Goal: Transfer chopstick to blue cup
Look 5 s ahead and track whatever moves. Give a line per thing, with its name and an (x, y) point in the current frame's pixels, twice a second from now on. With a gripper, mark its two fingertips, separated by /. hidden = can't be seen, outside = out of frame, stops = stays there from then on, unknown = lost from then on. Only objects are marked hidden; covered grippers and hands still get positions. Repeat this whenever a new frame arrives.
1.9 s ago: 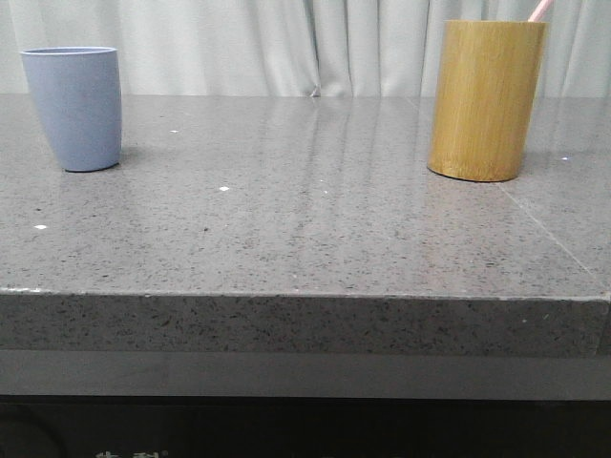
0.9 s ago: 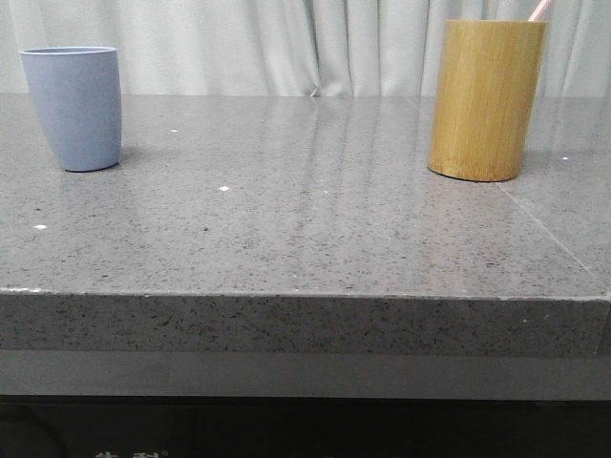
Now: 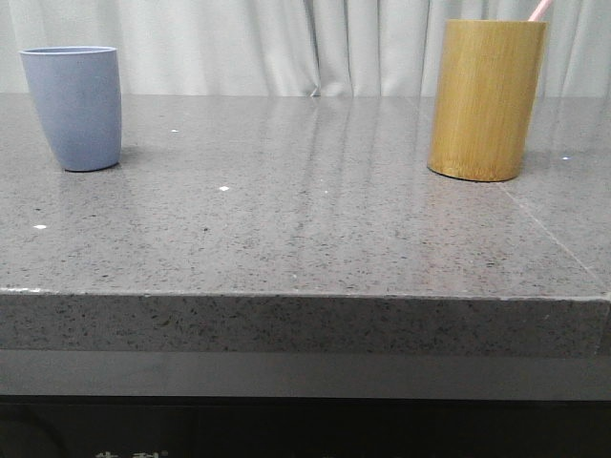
blue cup: (76, 108) (76, 108) (76, 108) (76, 108) (76, 108) (79, 106) (109, 96) (209, 88) (283, 104) (288, 112) (288, 112)
black gripper: outside outside outside outside (6, 35)/(57, 32) (20, 70)/(67, 67) (56, 60)/(70, 62) (158, 47)/(174, 49) (236, 64)/(253, 65) (247, 53)/(281, 55) outside

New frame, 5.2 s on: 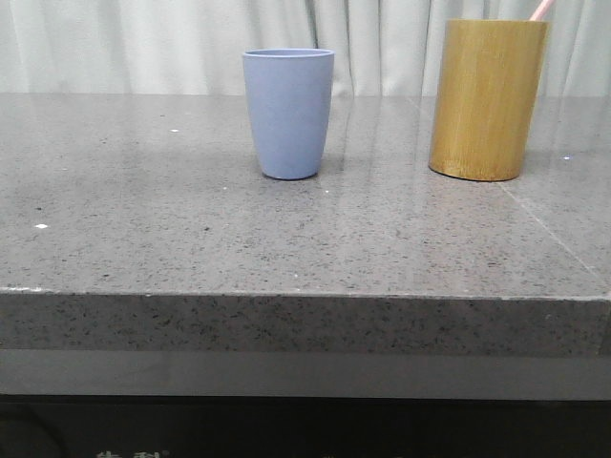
pink chopstick: (508, 63) (508, 63) (508, 63) (507, 63) (506, 51) (509, 9) hidden (284, 24) (259, 48) (255, 58) (255, 58)

